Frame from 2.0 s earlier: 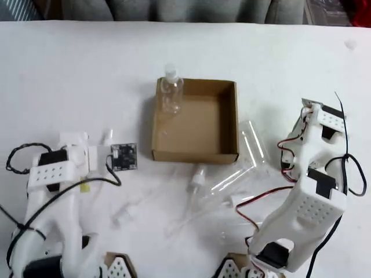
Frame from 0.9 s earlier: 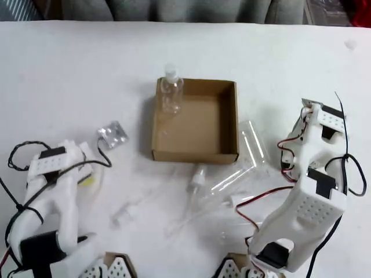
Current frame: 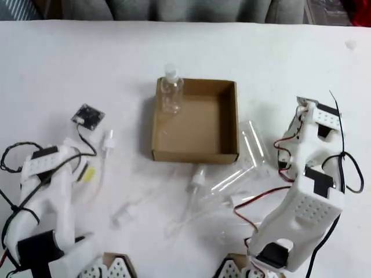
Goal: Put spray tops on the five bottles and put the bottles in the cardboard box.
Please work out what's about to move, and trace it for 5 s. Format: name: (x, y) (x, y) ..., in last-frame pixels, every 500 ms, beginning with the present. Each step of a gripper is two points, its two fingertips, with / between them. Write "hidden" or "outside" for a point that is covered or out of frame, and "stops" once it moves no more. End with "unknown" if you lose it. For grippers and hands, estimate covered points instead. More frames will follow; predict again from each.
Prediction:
clear plastic bottle: hidden (65, 169) (103, 185) (100, 186) (99, 186) (98, 186) (97, 186) (89, 176) (89, 174) (90, 171) (91, 169)
white spray top with tube: (106, 154) (106, 154) (112, 155) (114, 155) (115, 155) (115, 155) (116, 155) (111, 155) stops
left gripper: (74, 168)/(88, 177) (65, 154)/(86, 151) (64, 152)/(92, 153) (62, 158)/(106, 157) (64, 167)/(108, 165) (70, 176)/(111, 170) (75, 184)/(115, 175) (80, 170)/(107, 169) (80, 165)/(111, 165) (80, 160)/(115, 160) (80, 155)/(119, 156)

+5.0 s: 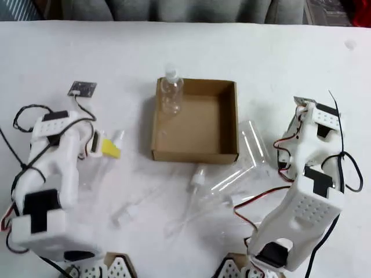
clear plastic bottle: (91, 169) (87, 169) (82, 170) (80, 170) (79, 168) (74, 167) (73, 167) (73, 167) (73, 168) (75, 170) (80, 173)
white spray top with tube: (111, 153) (104, 151) (97, 148) (96, 147) (96, 146) (98, 147) (99, 148) (99, 148) (99, 148) (100, 148) (103, 148)
left gripper: (80, 155)/(119, 156) (76, 155)/(112, 155) (73, 154)/(105, 154) (72, 149)/(103, 148) (66, 146)/(97, 147) (65, 146)/(95, 146) (65, 146)/(93, 147) (65, 145)/(91, 148) (66, 146)/(92, 150) (69, 148)/(96, 154) (70, 151)/(98, 156)

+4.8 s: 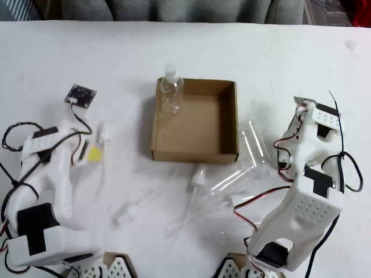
clear plastic bottle: (81, 173) (77, 174) (73, 176) (68, 177) (59, 175) (54, 173) (54, 173) (54, 173) (54, 173) (53, 171) (61, 153)
white spray top with tube: (103, 148) (103, 148) (103, 148) (103, 148) (103, 148) (103, 148) (103, 148) (103, 150) (103, 153) (112, 127) (156, 115)
left gripper: (72, 149)/(101, 156) (67, 155)/(94, 157) (61, 161)/(87, 157) (56, 164)/(80, 158) (47, 165)/(70, 157) (43, 164)/(65, 156) (42, 164)/(65, 156) (42, 164)/(65, 156) (42, 164)/(65, 156) (42, 163)/(64, 155) (48, 136)/(75, 131)
right gripper: (281, 164)/(289, 166) (279, 160)/(287, 163) (276, 157)/(285, 159) (218, 144)/(227, 142) (146, 129)/(160, 124) (112, 128)/(130, 123) (103, 133)/(123, 129) (100, 136)/(118, 133) (101, 138)/(114, 136) (105, 115)/(117, 111) (145, 95)/(158, 90)

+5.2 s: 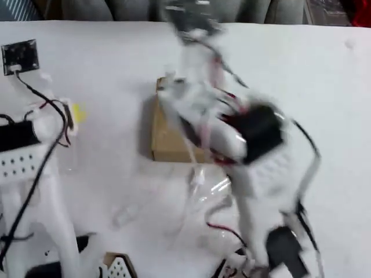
clear plastic bottle: (66, 142) (79, 132) (92, 122) (101, 119) (109, 125) (109, 125) (109, 125) (107, 126) (106, 127) (102, 126) (94, 120)
white spray top with tube: (181, 119) (202, 88) (223, 57) (194, 26) (125, 29) (103, 30) (89, 59) (88, 74) (87, 88) (82, 97) (71, 90)
left gripper: (53, 119)/(83, 115) (67, 106)/(97, 104) (80, 94)/(111, 93) (89, 90)/(121, 93) (92, 97)/(125, 97) (92, 97)/(125, 98) (92, 97)/(124, 98) (86, 99)/(119, 98) (81, 101)/(113, 99) (74, 101)/(105, 96) (66, 98)/(93, 89)
right gripper: (169, 93)/(183, 88) (193, 62)/(210, 58) (217, 32)/(236, 29) (176, 2)/(206, 0) (107, 0)/(131, 0) (83, 0)/(107, 0) (69, 42)/(86, 30) (103, 68)/(121, 56) (138, 93)/(156, 82) (158, 124)/(174, 114) (126, 158)/(135, 151)

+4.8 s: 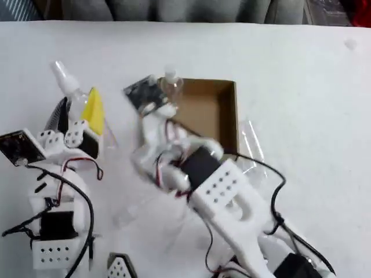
clear plastic bottle: (94, 119) (93, 122) (100, 125) (108, 138) (111, 144) (125, 167) (129, 171) (130, 175) (126, 181) (125, 181) (123, 178)
white spray top with tube: (72, 89) (70, 92) (79, 94) (89, 108) (93, 116) (97, 120) (96, 125) (96, 129) hidden hidden hidden
white spray top with tube: (132, 209) (132, 209) (132, 209) (132, 209) (132, 209) (132, 209) (132, 209) (133, 210) (135, 215) stops
left gripper: (66, 97)/(94, 87) (65, 101)/(92, 90) (73, 101)/(100, 93) (84, 114)/(111, 107) (84, 118)/(112, 109) (90, 120)/(100, 119) (89, 126)/(98, 124) (85, 129)/(96, 127) (79, 130)/(93, 126) (74, 136)/(108, 126) (97, 175)/(137, 163)
right gripper: (134, 156)/(145, 148) (114, 159)/(120, 156) (100, 174)/(105, 166) (103, 175)/(110, 162) (105, 177)/(111, 160) (129, 169)/(135, 166) (141, 162)/(147, 159) (148, 158)/(155, 155) (149, 158)/(156, 155) (151, 159)/(157, 156) (152, 161)/(158, 158)

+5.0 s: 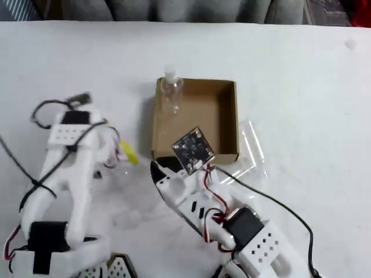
clear plastic bottle: (123, 178) (120, 180) (110, 183) (100, 186) (62, 173) (52, 174) (47, 168) (49, 165) (55, 167) (54, 165) (56, 163)
white spray top with tube: (136, 217) (134, 218) (133, 221) (132, 224) stops
left gripper: (97, 175)/(137, 163) (108, 192)/(152, 169) (98, 187)/(133, 173) (88, 182)/(115, 177) (51, 169)/(75, 162) (42, 174)/(66, 169) (37, 167)/(62, 161) (35, 162)/(64, 156) (36, 159)/(69, 153) (37, 157)/(69, 150) (40, 159)/(69, 153)

